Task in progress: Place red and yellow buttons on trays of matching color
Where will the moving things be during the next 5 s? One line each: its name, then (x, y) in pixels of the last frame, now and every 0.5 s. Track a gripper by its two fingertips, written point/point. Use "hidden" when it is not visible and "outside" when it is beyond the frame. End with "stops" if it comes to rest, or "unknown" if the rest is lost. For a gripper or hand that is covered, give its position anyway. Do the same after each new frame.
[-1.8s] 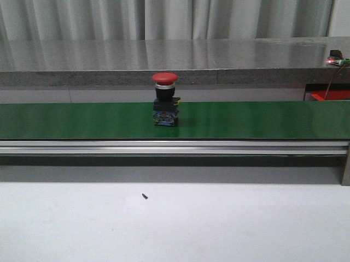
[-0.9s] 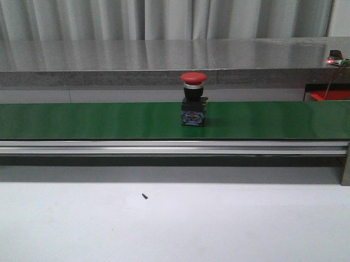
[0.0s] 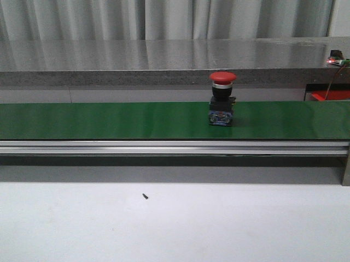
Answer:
red mushroom push button: (222, 99) (239, 99) (255, 99) (272, 98) (288, 99) (307, 94) (332, 74) hidden hidden hidden hidden
robot's right gripper: outside outside (320, 31)/outside (253, 57)/(292, 61) (257, 99)/(294, 98) (281, 108)/(304, 105) (328, 68)/outside outside outside outside outside

